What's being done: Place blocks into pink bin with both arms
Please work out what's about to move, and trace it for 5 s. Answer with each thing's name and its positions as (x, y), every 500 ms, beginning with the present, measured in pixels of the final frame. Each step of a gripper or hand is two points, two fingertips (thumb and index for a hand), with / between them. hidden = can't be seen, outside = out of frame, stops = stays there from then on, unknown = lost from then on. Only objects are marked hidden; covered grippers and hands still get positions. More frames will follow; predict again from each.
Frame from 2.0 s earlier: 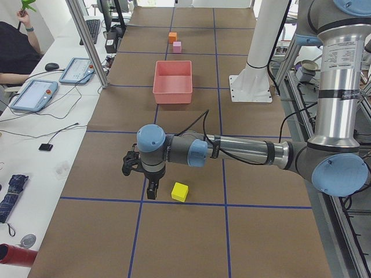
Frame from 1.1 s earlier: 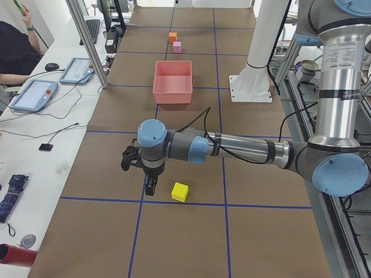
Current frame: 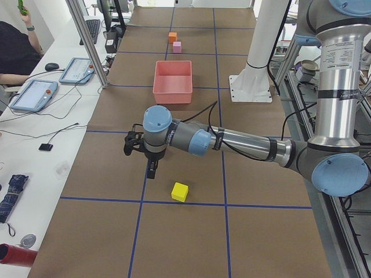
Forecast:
yellow block: (180, 192) (180, 192) (180, 192) (180, 192) (180, 192) (177, 186) (175, 181) (172, 175) (165, 134) (160, 94) (171, 75)
human hand: (23, 11)/(21, 7) (23, 10)/(20, 6) (22, 10)/(20, 6) (22, 11)/(17, 10) (21, 11)/(14, 14) stops
robot's left gripper: (152, 176)/(156, 157) (164, 179)/(168, 162) (167, 191)/(172, 174) (171, 194)/(176, 178) (172, 197)/(178, 180) (176, 199)/(181, 183) (177, 197)/(182, 185) (173, 182)/(176, 172) (159, 137)/(160, 127) (160, 94)/(160, 85) (171, 72)/(170, 64)
robot's right gripper: (177, 4)/outside (177, 4)/outside (177, 4)/outside (177, 4)/outside (177, 4)/outside (177, 4)/outside (177, 4)/outside (176, 3)/outside (173, 6)/(172, 1) (171, 15)/(171, 11) (172, 33)/(173, 29)

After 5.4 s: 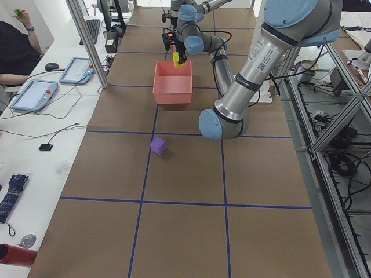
yellow block: (179, 60) (180, 66) (181, 72) (182, 78) (182, 81) hidden hidden (182, 81) stops
pink block: (177, 47) (177, 47) (177, 47) (174, 43) (168, 39) (167, 47) (167, 54) (166, 59) (165, 66) (164, 75) (164, 76)
robot's left gripper: (180, 64)/(178, 57) (186, 61)/(184, 54) (187, 63)/(185, 56) (190, 65)/(187, 54) (180, 70)/(178, 59) (161, 94)/(163, 83) (151, 117)/(157, 105) (146, 136)/(155, 125) (148, 142)/(156, 130) (153, 142)/(160, 130) (153, 150)/(160, 138)
robot's right gripper: (176, 42)/(176, 37) (178, 48)/(178, 42) (178, 51)/(178, 45) (174, 45)/(174, 41) (165, 32)/(166, 30) (162, 38)/(164, 36) (166, 56)/(168, 53) (166, 62)/(168, 59) (164, 62)/(167, 58) (164, 61)/(167, 57) (163, 59)/(166, 55)

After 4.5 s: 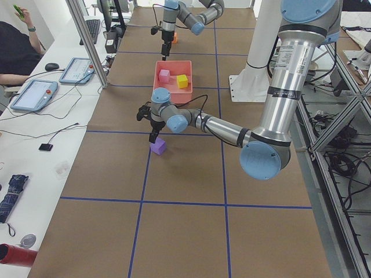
purple block: (158, 145) (158, 145) (158, 145) (157, 143) (152, 126) (158, 105) (164, 83) (170, 61) (174, 64) (174, 69) (173, 73)
orange block: (173, 38) (173, 38) (173, 38) (173, 38) (173, 38) hidden hidden hidden hidden hidden (165, 28)
robot's left gripper: (153, 142)/(160, 130) (153, 151)/(160, 139) (154, 153)/(160, 142) (156, 148)/(160, 140) (149, 130)/(153, 121) (153, 85)/(155, 77) (167, 68)/(168, 61) (171, 63)/(171, 57) (175, 67)/(175, 61) (176, 69)/(175, 59) (168, 74)/(169, 64)
robot's right gripper: (164, 61)/(167, 57) (162, 58)/(166, 54) (159, 48)/(162, 44) (156, 32)/(159, 28) (162, 26)/(162, 22) (167, 30)/(167, 24) (171, 37)/(171, 31) (174, 39)/(173, 33) (175, 40)/(174, 34) (173, 39)/(172, 34) (165, 25)/(165, 22)

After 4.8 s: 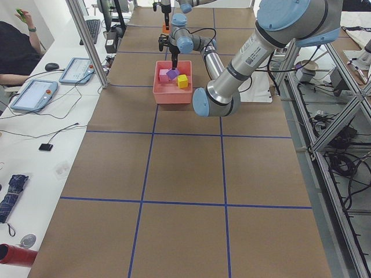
orange block: (167, 30) (162, 24) (159, 25) (163, 40) (167, 54) (168, 72) (168, 86) stops
robot's left gripper: (173, 70)/(173, 60) (155, 86)/(158, 76) (135, 112)/(141, 100) (124, 140)/(133, 126) (126, 156)/(133, 140) (134, 175)/(141, 158) (137, 180)/(143, 162) (137, 180)/(144, 162) (143, 183)/(149, 165) (148, 190)/(154, 172) (159, 200)/(166, 181)
robot's right gripper: (168, 30)/(167, 26) (159, 18)/(160, 18) (159, 27)/(160, 27) (165, 50)/(165, 48) (169, 65)/(168, 62) (169, 65)/(169, 62) (174, 55)/(172, 53) (169, 40)/(169, 39) (165, 21)/(164, 19) (172, 16)/(171, 10) (178, 14)/(177, 7)

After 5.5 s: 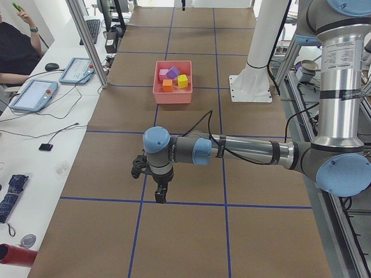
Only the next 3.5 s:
green-handled tool: (17, 8) (21, 12) (26, 17) (32, 23) (34, 24) (27, 17) (20, 9) (22, 10)
human hand: (20, 12)/(17, 6) (23, 15)/(20, 15) (28, 19)/(27, 21) (33, 25)/(37, 24) (34, 26)/(41, 24) (29, 19)/(29, 20) (24, 12)/(19, 16) (24, 13)/(18, 15)

